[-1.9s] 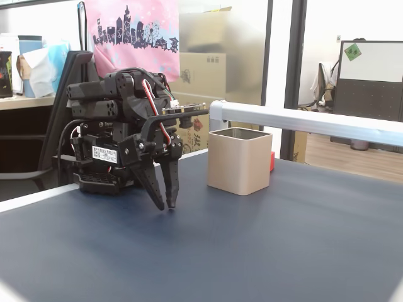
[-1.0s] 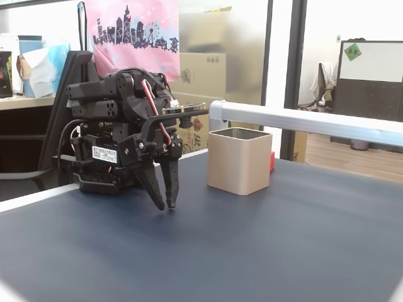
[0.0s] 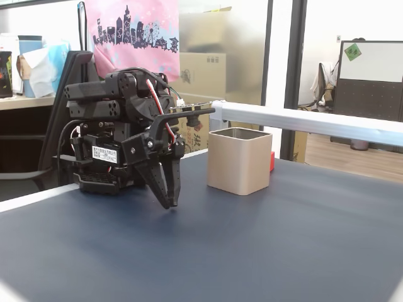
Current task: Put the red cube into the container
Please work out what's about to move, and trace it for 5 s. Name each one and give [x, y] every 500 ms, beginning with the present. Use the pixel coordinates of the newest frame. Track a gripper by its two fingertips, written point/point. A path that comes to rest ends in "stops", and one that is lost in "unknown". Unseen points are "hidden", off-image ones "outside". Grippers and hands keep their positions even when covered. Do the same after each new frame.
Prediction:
gripper: [166, 207]/[166, 207] [179, 206]/[179, 206] [205, 183]/[206, 183] [248, 144]/[248, 144] [274, 111]/[273, 111] [269, 96]/[265, 96] [263, 106]/[246, 105] [263, 130]/[244, 128] [271, 150]/[253, 147] [274, 154]/[256, 151] [272, 153]/[257, 151]

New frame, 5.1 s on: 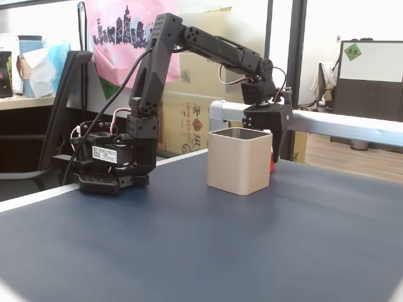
red cube: [264, 162] [264, 162] [278, 134] [276, 111] [264, 103] [249, 112] [245, 118] [244, 118] hidden hidden hidden
gripper: [271, 154]/[259, 152] [269, 155]/[261, 153] [281, 132]/[273, 131] [289, 101]/[282, 101] [273, 95]/[266, 96] [258, 109]/[251, 108] [255, 114]/[249, 114] [255, 115]/[248, 114] [255, 112]/[242, 109] [250, 115]/[235, 112] [257, 115]/[246, 111]

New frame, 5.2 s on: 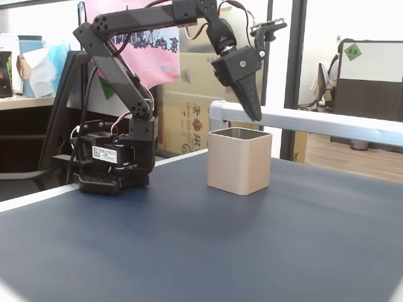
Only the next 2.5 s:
gripper: [262, 117]/[259, 115] [253, 139]/[253, 139] [199, 198]/[199, 198] [184, 206]/[184, 206] [169, 206]/[169, 206] [169, 206]/[169, 206]

